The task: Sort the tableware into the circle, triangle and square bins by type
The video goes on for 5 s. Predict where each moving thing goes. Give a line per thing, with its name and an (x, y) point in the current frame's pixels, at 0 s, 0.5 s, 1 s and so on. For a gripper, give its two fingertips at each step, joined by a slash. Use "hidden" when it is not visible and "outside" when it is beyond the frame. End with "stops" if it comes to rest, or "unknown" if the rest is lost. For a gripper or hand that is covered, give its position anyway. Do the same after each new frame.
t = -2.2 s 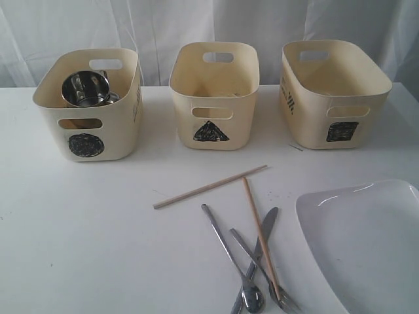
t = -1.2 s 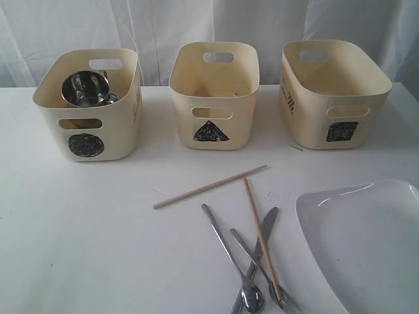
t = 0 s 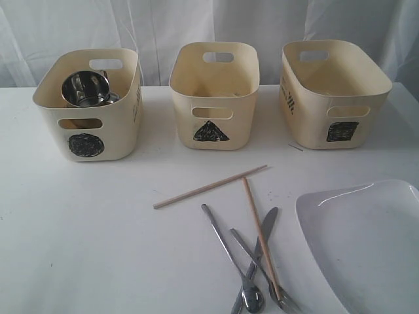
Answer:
robot's right gripper: outside outside outside outside outside outside (334, 165)/(370, 162) (246, 202)/(269, 183) (218, 176)/(231, 146) (226, 189)/(235, 164) (208, 220)/(216, 192)

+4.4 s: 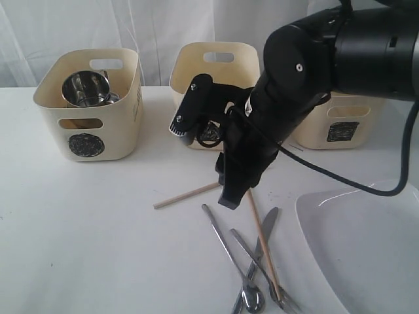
robot's right gripper: (224, 184)/(234, 159) (215, 213)/(223, 186) (187, 240)/(196, 209) (182, 246)/(191, 214) (177, 240)/(187, 209) (177, 240)/(187, 209) (178, 239)/(188, 208) (171, 219)/(180, 189) (168, 225)/(175, 197) (195, 187)/(200, 163) (208, 169)/(218, 150)

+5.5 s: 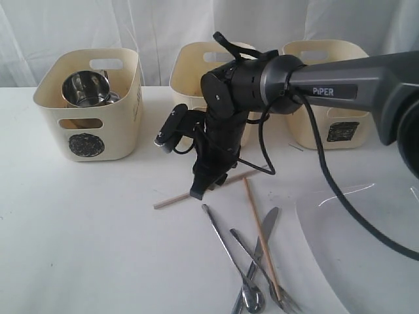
wooden chopstick: (210, 187) (210, 187) (211, 188) (209, 185) (201, 176) (188, 152) (216, 122) (253, 37) (245, 35) (232, 42) (221, 47)
wooden chopstick: (262, 239) (262, 239) (262, 240) (264, 246) (270, 261) (272, 266) stops
robot's right gripper: (207, 187)/(216, 169) (211, 187)/(220, 170) (211, 195)/(218, 179) (210, 193)/(215, 184) (201, 183)/(202, 181) (186, 162)/(188, 160) (213, 122)/(216, 121) (247, 27)/(251, 27) (241, 28)/(244, 28) (219, 23)/(223, 23) (218, 42)/(221, 42)

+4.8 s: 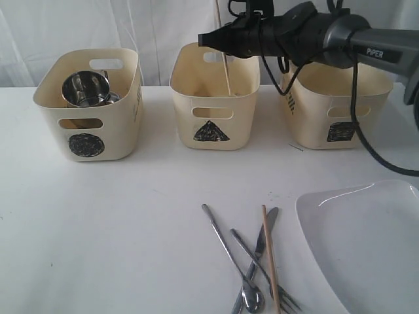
wooden chopstick: (223, 46) (214, 51) (210, 85) (210, 106) stops
robot's right gripper: (219, 42)/(223, 42) (216, 42)/(219, 42) (199, 53)/(212, 52) (243, 96)/(258, 94) (277, 178)/(294, 177) (266, 213)/(286, 210) (263, 237)/(283, 230) (280, 252)/(301, 246) (268, 252)/(288, 246) (262, 262)/(281, 255) (258, 262)/(276, 255)

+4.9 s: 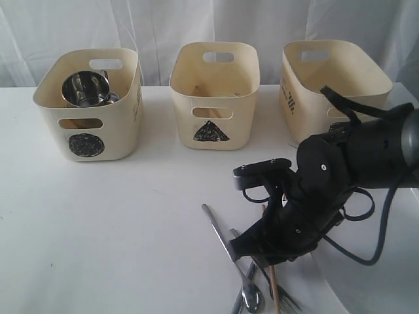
wooden chopstick: (272, 266) (272, 266) (271, 261) (271, 255) (262, 227) (250, 185) (240, 142) (225, 89) (221, 60) (224, 41) (227, 23)
metal spoon: (234, 260) (234, 260) (230, 262) (226, 265) stops
robot's right gripper: (259, 263)/(278, 256) (259, 264)/(277, 258) (262, 267)/(276, 262) (262, 254)/(266, 252) (248, 217)/(253, 216) (240, 175)/(244, 174) (232, 147)/(237, 145) (213, 83)/(218, 81) (210, 61)/(215, 59) (198, 37)/(202, 34) (222, 16)/(226, 15)

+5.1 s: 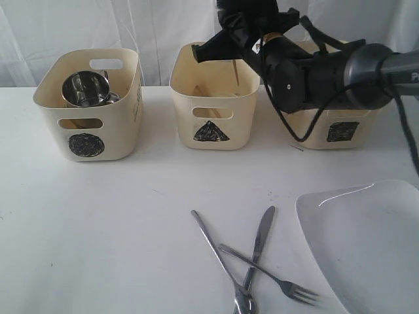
wooden chopstick: (228, 20) (214, 52) (207, 83) (213, 107) stops
robot's right gripper: (220, 19)/(225, 17) (209, 38)/(213, 36) (202, 49)/(220, 43) (236, 65)/(258, 59) (237, 158)/(259, 148) (258, 244)/(281, 234) (248, 282)/(270, 265) (248, 285)/(267, 262) (214, 267)/(233, 247) (213, 278)/(233, 261) (215, 274)/(236, 258)

